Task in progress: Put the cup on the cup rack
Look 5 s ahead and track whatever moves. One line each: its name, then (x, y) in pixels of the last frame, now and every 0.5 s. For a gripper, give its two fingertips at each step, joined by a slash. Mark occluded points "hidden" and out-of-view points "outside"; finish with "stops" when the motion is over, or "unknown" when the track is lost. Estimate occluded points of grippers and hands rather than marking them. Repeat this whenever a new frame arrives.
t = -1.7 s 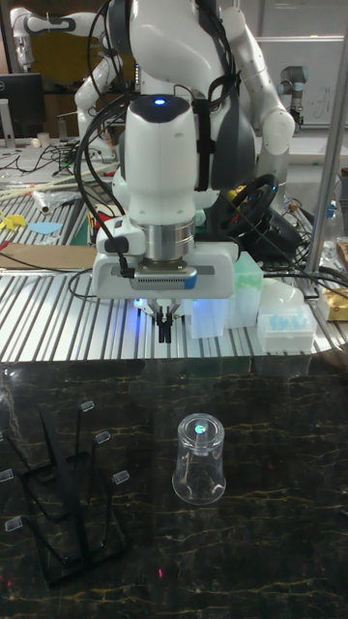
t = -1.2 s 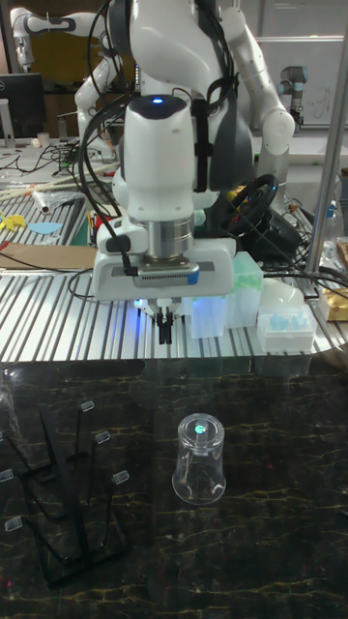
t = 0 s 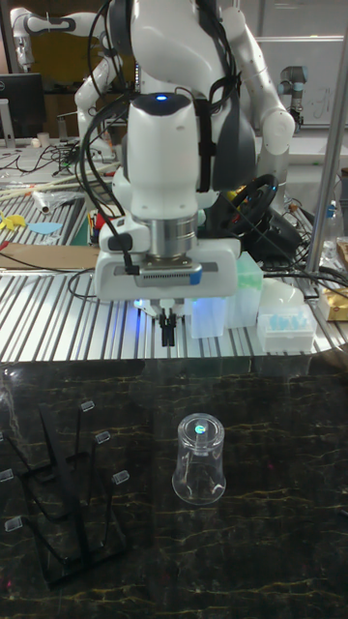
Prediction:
robot gripper: (165, 345)/(172, 345) (170, 350)/(177, 350) (175, 355)/(182, 355) (179, 358)/(185, 358) (183, 363)/(190, 363) (188, 367)/(195, 367) (189, 365)/(196, 366) (190, 364)/(197, 365) (191, 363)/(198, 364) (192, 366)/(199, 366) (192, 368)/(200, 368)

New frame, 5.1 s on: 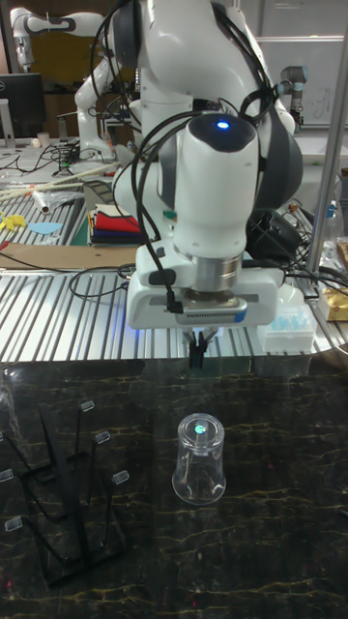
robot gripper: (192, 368)/(200, 368) (198, 378)/(206, 378) (203, 386)/(210, 386) (199, 401)/(207, 401) (197, 413)/(204, 413) (198, 416)/(205, 416) (192, 417)/(211, 416) (181, 417)/(221, 416) (171, 417)/(232, 416) (172, 424)/(233, 422) (173, 428)/(233, 427)

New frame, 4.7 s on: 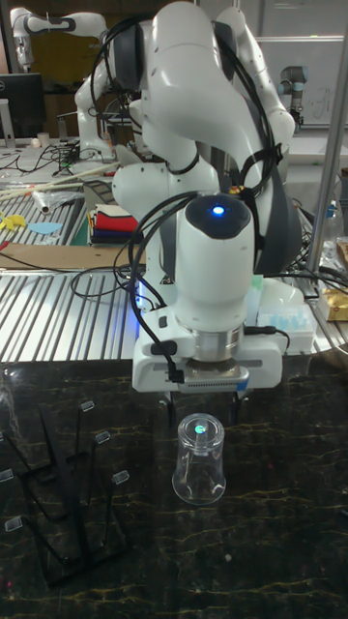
robot gripper: (172, 426)/(233, 425) (173, 430)/(233, 428) (173, 433)/(233, 431) (173, 435)/(233, 434) (173, 437)/(232, 437) (172, 438)/(231, 439) (171, 440)/(230, 441) (170, 443)/(230, 445) (170, 447)/(229, 448) stops

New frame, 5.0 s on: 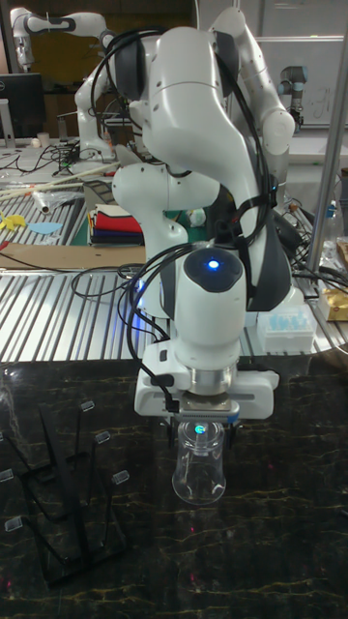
clear plastic cup: (200, 460) (199, 460) (199, 460) (199, 459) (200, 456) (199, 448) (194, 425) (187, 412) (173, 416) (159, 420) (147, 425)
robot gripper: (170, 447)/(229, 449) (171, 447)/(228, 449) (173, 447)/(227, 448) (174, 446)/(226, 447) (174, 441)/(227, 443) (173, 432)/(227, 435) (166, 408)/(223, 413) (159, 394)/(218, 401) (144, 397)/(204, 405) (130, 400)/(191, 409) (117, 404)/(179, 414)

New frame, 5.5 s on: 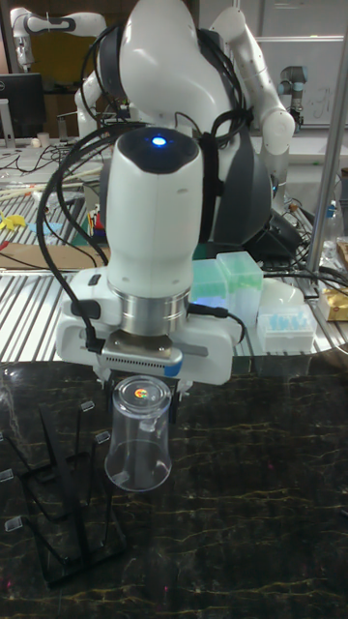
clear plastic cup: (140, 434) (136, 441) (132, 450) (128, 459) (124, 469) (121, 479) (120, 485) (121, 492) (121, 498) stops
robot gripper: (109, 413)/(173, 423) (106, 420)/(170, 430) (103, 428)/(165, 438) (99, 437)/(162, 448) (96, 446)/(158, 458) (93, 456)/(155, 467) (93, 462)/(154, 474) (93, 470)/(154, 481) (94, 475)/(153, 486) stops

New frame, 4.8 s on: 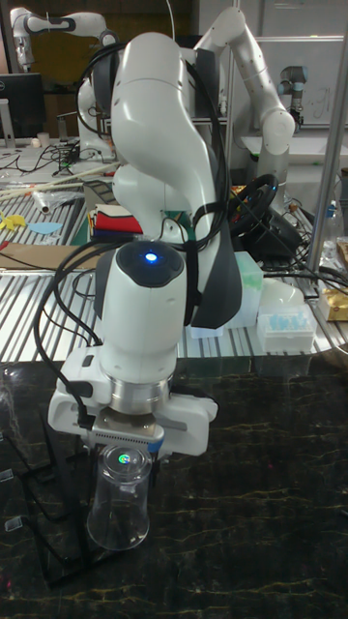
clear plastic cup: (120, 498) (120, 498) (124, 495) (124, 495) (122, 495) (120, 497) (120, 500) (118, 503) (117, 505) stops
robot gripper: (93, 475)/(153, 486) (93, 475)/(153, 486) (96, 475)/(155, 484) (95, 474)/(155, 485) (94, 473)/(154, 486) (94, 473)/(153, 487) (94, 476)/(152, 491) (93, 479)/(151, 493) (91, 480)/(149, 496) stops

